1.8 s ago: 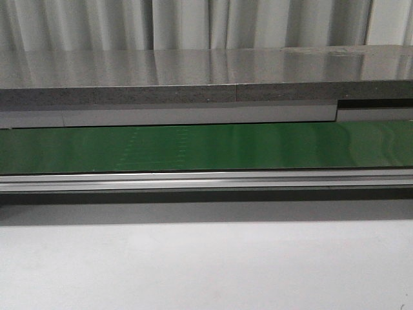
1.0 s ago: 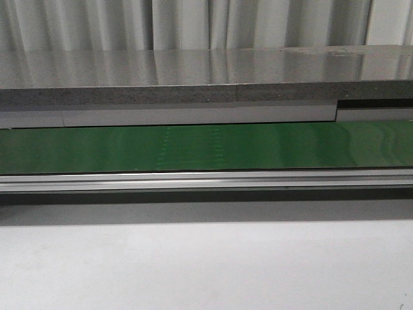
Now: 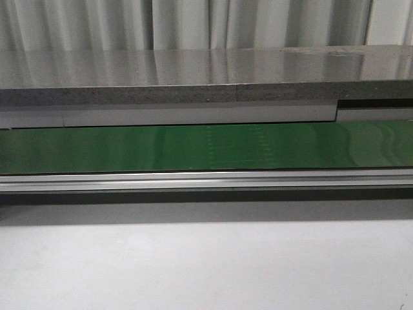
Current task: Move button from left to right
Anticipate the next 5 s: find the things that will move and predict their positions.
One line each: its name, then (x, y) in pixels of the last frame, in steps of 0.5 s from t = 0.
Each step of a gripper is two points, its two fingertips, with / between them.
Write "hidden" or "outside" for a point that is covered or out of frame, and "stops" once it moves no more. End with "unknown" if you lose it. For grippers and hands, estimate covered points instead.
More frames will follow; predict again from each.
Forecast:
yellow-capped black push button: hidden hidden hidden (7, 137) (23, 141) (46, 141) (72, 140) (101, 140) (131, 139) (159, 139) (186, 138)

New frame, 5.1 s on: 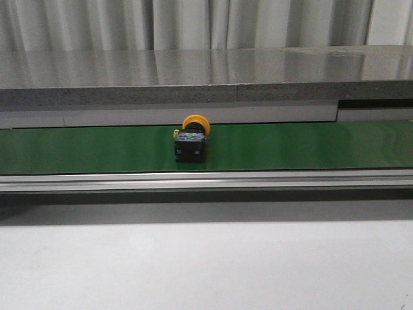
yellow-capped black push button: (192, 138) (220, 137) (250, 137) (279, 136) (308, 136) (323, 136) (329, 135) hidden hidden hidden hidden
robot's right gripper: outside outside outside (356, 58)/(406, 68) (309, 102)/(350, 106) (309, 137)/(344, 136) (317, 132)/(344, 132) outside outside outside outside

